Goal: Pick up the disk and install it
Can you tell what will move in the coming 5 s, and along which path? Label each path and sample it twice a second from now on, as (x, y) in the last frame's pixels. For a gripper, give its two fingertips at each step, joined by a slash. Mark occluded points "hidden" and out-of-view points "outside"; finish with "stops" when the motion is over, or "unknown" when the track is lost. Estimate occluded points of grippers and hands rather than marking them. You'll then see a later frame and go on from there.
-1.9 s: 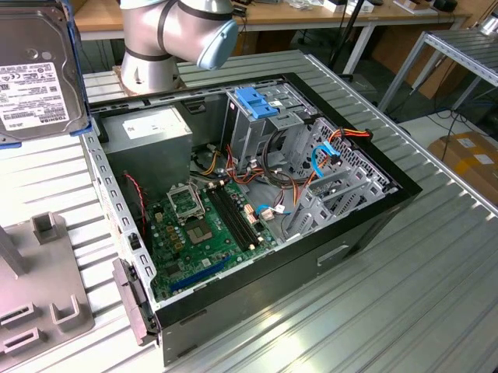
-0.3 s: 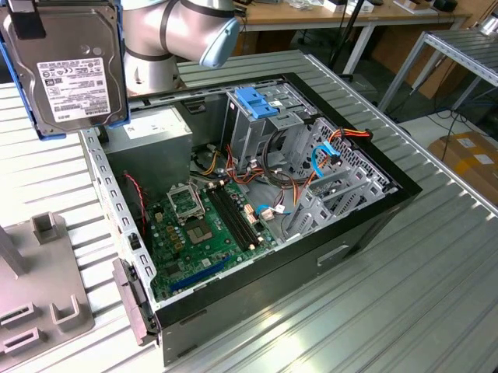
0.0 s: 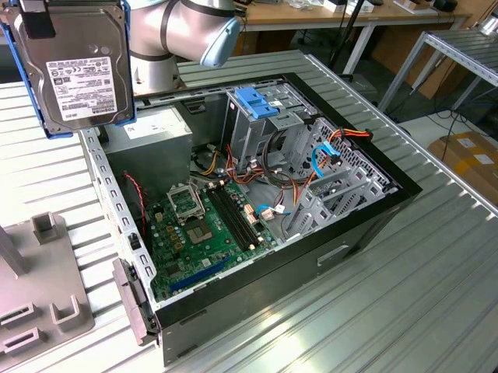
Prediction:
hard disk in blue caddy: (75, 68) (84, 67) (87, 67) (88, 67) (96, 66) (104, 65) (107, 65) (108, 65) (109, 65) (122, 64) (130, 63)
gripper: (43, 30)/(49, 43) (55, 29)/(61, 42) (55, 29)/(61, 42) (56, 29)/(62, 42) (65, 28)/(72, 41) (74, 27)/(81, 40) (77, 27)/(84, 40) (78, 27)/(85, 40) (78, 27)/(85, 40) (90, 26)/(98, 39) (103, 25)/(111, 37)

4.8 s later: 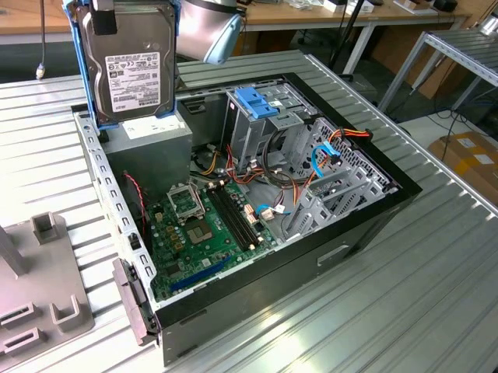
hard disk in blue caddy: (129, 64) (132, 63) (133, 63) (134, 63) (140, 62) (143, 62) (144, 62) (150, 62) (157, 61) (164, 61) (169, 61)
gripper: (100, 26)/(107, 38) (104, 25)/(112, 37) (104, 25)/(112, 37) (104, 25)/(112, 37) (112, 25)/(120, 36) (114, 25)/(123, 36) (115, 25)/(123, 36) (115, 24)/(124, 36) (121, 24)/(130, 36) (136, 23)/(145, 34) (147, 22)/(156, 33)

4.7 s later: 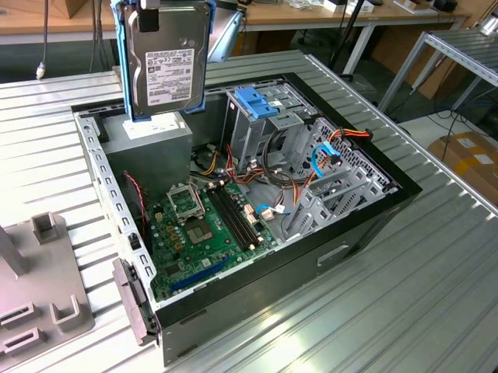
hard disk in blue caddy: (167, 61) (170, 60) (172, 60) (175, 60) (178, 60) (182, 59) (191, 58) (196, 58) (198, 58) (203, 57) (208, 56)
gripper: (143, 23)/(152, 34) (147, 22)/(156, 33) (147, 22)/(156, 33) (152, 22)/(161, 33) (153, 22)/(162, 33) (157, 21)/(167, 32) (168, 21)/(178, 31) (174, 20)/(184, 31) (174, 20)/(184, 31) (179, 20)/(189, 30) (189, 19)/(199, 29)

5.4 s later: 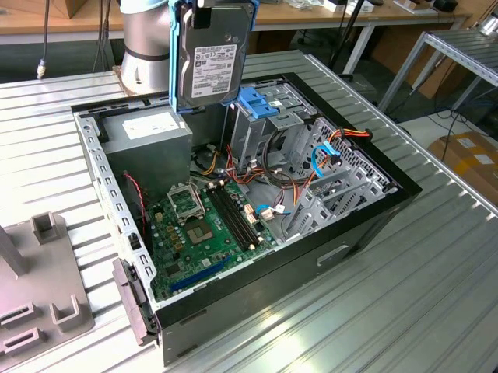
hard disk in blue caddy: (213, 56) (218, 55) (225, 55) (232, 54) (239, 54) (244, 53) (250, 53) (254, 52) (259, 52) (266, 51) (275, 50)
gripper: (191, 19)/(201, 29) (193, 19)/(203, 29) (203, 18)/(213, 28) (215, 17)/(225, 27) (218, 17)/(228, 27) (225, 17)/(235, 26) (234, 16)/(244, 26) (243, 16)/(254, 25) (245, 15)/(256, 25) (253, 15)/(264, 24) (261, 14)/(272, 23)

